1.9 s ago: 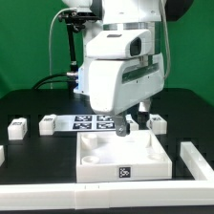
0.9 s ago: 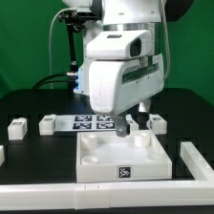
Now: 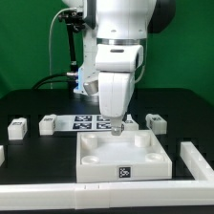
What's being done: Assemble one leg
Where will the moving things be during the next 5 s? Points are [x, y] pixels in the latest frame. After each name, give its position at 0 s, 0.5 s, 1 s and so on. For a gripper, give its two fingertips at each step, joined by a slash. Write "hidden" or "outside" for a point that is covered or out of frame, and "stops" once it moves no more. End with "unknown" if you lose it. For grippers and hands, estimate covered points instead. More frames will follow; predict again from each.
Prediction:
white square tabletop: [120, 155] [120, 155] [120, 155] [121, 155] [121, 156] [121, 156] [123, 157] [128, 159] [146, 164] stops
gripper: [117, 133]/[121, 121] [107, 137]/[104, 125] [109, 138]/[105, 125] [120, 143]/[115, 130] [115, 149]/[110, 135] [113, 144]/[111, 140] [112, 142]/[112, 141] [117, 143]/[117, 141] [136, 148]/[135, 147] [137, 152]/[135, 145] [137, 156]/[133, 141]

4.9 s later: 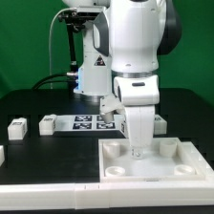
white table leg with tags: [156, 124] [156, 124] [156, 124] [156, 124] [156, 124] [156, 124] [156, 124] [157, 124] [158, 124] [159, 123] [160, 120]
gripper: [137, 156]/[134, 141] [137, 156]/[133, 141] [141, 124]/[145, 114] [138, 125]/[149, 115] [136, 120]/[161, 114] [150, 117]/[175, 112] [151, 115]/[176, 109] [150, 115]/[174, 109] [148, 124]/[172, 118] [153, 125]/[168, 122] [155, 125]/[166, 122]

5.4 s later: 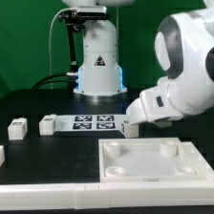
white table leg with tags: [161, 117] [158, 110] [154, 102] [151, 95] [144, 99] [184, 111] [182, 113] [186, 125] [189, 136] [191, 146] [188, 150]
gripper: [155, 116]/[166, 113] [153, 92]/[165, 90] [154, 99]/[167, 97] [144, 93]/[157, 91] [139, 95]/[153, 94] [175, 106]/[189, 103] [173, 111]/[187, 108] [181, 122]/[196, 119] [187, 138]/[202, 134] [182, 143]/[197, 140] [178, 148]/[194, 144]

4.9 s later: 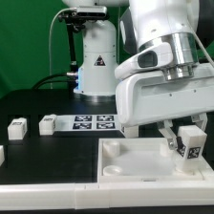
gripper: [180, 148]/[195, 144] [173, 148]/[194, 144] [166, 150]/[200, 143] [161, 149]/[196, 143] [164, 149]/[200, 138] [167, 149]/[204, 137] [177, 146]/[194, 141] [176, 146]/[194, 142] [177, 144]/[195, 147] [185, 142]/[197, 149] [175, 141]/[209, 151]

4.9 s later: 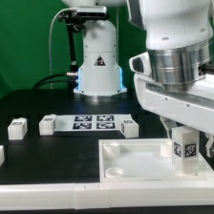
gripper: [179, 141]/[205, 151] [172, 147]/outside [170, 154]/[210, 144] [177, 152]/[195, 148] [176, 151]/[195, 149] [181, 149]/[197, 154] [183, 146]/[201, 156] [176, 149]/outside [171, 154]/[212, 150] [170, 156]/[208, 148] [180, 154]/[197, 150]

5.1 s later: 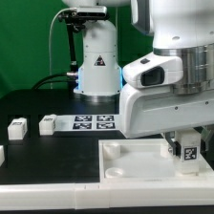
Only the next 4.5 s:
gripper: [180, 154]/[197, 150] [178, 152]/[197, 153] [180, 150]/[194, 156] [178, 148]/[198, 158] [168, 150]/[210, 155] [168, 153]/[210, 150] [178, 154]/[197, 151] [178, 152]/[197, 154] [182, 150]/[195, 156] [179, 147]/[203, 159]

